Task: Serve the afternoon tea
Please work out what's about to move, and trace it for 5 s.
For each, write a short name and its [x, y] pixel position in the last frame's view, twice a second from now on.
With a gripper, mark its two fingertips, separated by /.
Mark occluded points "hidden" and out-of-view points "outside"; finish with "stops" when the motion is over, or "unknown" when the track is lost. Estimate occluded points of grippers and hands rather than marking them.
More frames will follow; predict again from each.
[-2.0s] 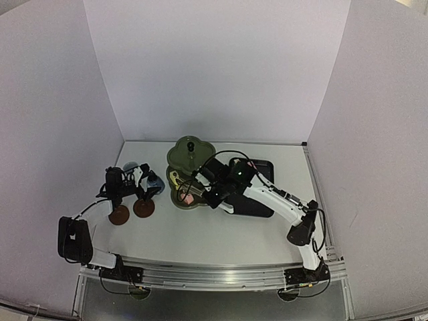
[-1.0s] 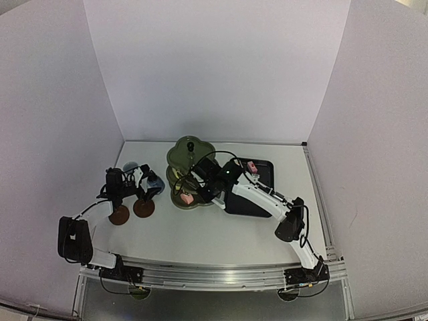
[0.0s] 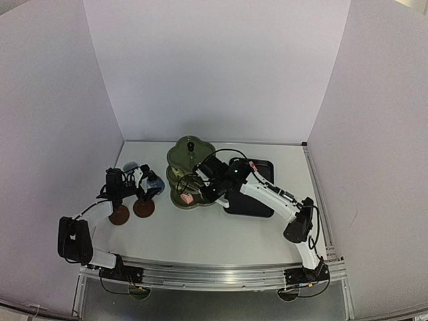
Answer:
serving tongs: [203, 190] [220, 197] [243, 193] [253, 181] [249, 174] [249, 177] [248, 174] [249, 173] [249, 174] [249, 176] [256, 163]
green cake piece: hidden hidden [238, 164] [238, 164] [238, 164] [238, 164] [238, 164] [238, 164] [238, 164] [238, 164] [241, 148]
right gripper: [201, 193]/[205, 186] [217, 198]/[221, 192] [239, 195]/[244, 189] [249, 182]/[255, 177] [246, 176]/[252, 171] [245, 178]/[251, 173] [245, 175]/[251, 171] [245, 175]/[251, 171] [246, 175]/[251, 171] [247, 177]/[251, 173] [254, 165]/[258, 161]

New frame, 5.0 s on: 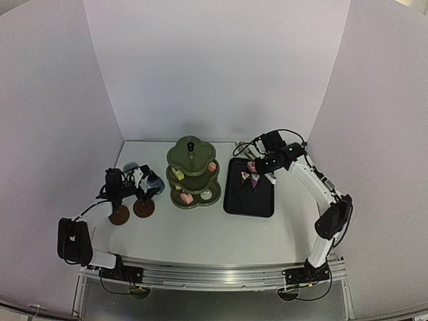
serving tongs: [257, 162] [244, 189] [230, 189] [221, 189] [220, 189] [220, 189] [227, 191] [239, 195] [267, 181] [269, 177] [267, 175]
green cake piece: [241, 146] [221, 175] [204, 178] [195, 179] stops
right gripper: [255, 165]/[259, 160] [245, 192]/[248, 187] [230, 192]/[233, 187] [222, 191]/[224, 186] [221, 192]/[224, 186] [220, 192]/[223, 185] [227, 194]/[230, 188] [237, 197]/[241, 191] [265, 183]/[270, 177] [266, 179]/[272, 175] [264, 177]/[269, 172]

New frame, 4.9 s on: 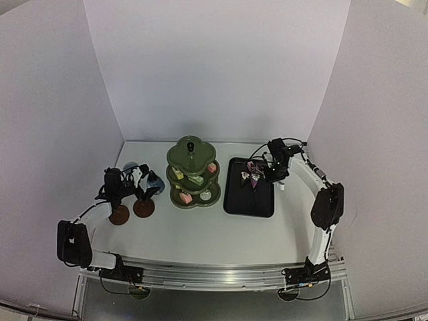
serving tongs: [267, 175] [266, 174] [265, 174] [265, 176] [268, 165] [248, 134] [226, 147] [221, 155] [221, 155] [224, 153] [233, 161]
pink cake piece: [252, 167] [252, 167] [252, 167] [252, 167] [254, 152] [225, 114] [199, 131] [193, 139] stops
right gripper: [264, 177]/[270, 172] [263, 176]/[268, 171] [263, 176]/[267, 171] [263, 177]/[267, 173] [265, 165]/[269, 161] [248, 140]/[253, 135] [226, 153]/[230, 147] [222, 160]/[226, 154] [221, 160]/[225, 153] [223, 158]/[228, 152] [231, 165]/[236, 159]

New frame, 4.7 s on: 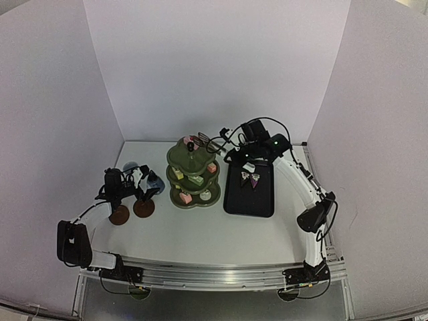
serving tongs: [226, 152] [239, 168] [252, 183] [264, 197] [259, 199] [259, 198] [259, 194] [265, 183] [246, 165] [217, 165] [202, 177]
purple cake wedge: [255, 180] [255, 180] [255, 180] [255, 180] hidden hidden hidden [261, 164] [226, 136] [187, 136] [173, 156]
right gripper: [225, 158]/[229, 151] [237, 171]/[243, 166] [249, 185]/[256, 181] [260, 197]/[268, 195] [255, 198]/[263, 197] [255, 197]/[262, 196] [256, 194]/[262, 192] [262, 184]/[268, 183] [246, 172]/[252, 169] [221, 174]/[226, 169] [205, 184]/[210, 180]

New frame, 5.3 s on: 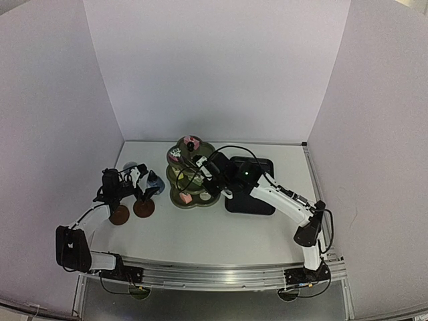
serving tongs: [203, 176] [205, 176] [210, 177] [222, 178] [256, 180] [256, 194] [249, 199] [246, 199] [245, 199] [246, 195] [252, 190]
chocolate cake wedge: hidden hidden hidden hidden [245, 177] [245, 177] [245, 177] [245, 177] [245, 177] hidden [253, 164]
right gripper: [205, 183]/[210, 178] [206, 183]/[211, 177] [210, 183]/[217, 178] [222, 185]/[228, 180] [253, 186]/[261, 183] [252, 195]/[260, 194] [245, 198]/[253, 197] [242, 198]/[250, 198] [243, 197]/[249, 197] [244, 194]/[250, 194] [249, 189]/[255, 189]

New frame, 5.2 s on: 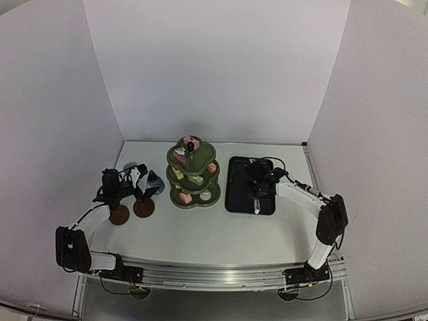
serving tongs: [255, 187] [248, 176] [230, 177] [216, 179] [216, 178] [217, 178] [217, 177] [217, 176] [229, 166] [250, 170] [259, 185]
chocolate cake wedge: [253, 164] [244, 149] [221, 149] [204, 149] stops
right gripper: [252, 187]/[258, 187] [246, 178]/[252, 177] [228, 181]/[234, 179] [215, 182]/[221, 180] [215, 182]/[221, 180] [215, 181]/[222, 179] [215, 180]/[222, 178] [215, 179]/[223, 177] [227, 171]/[235, 169] [247, 173]/[255, 172] [256, 185]/[263, 184]

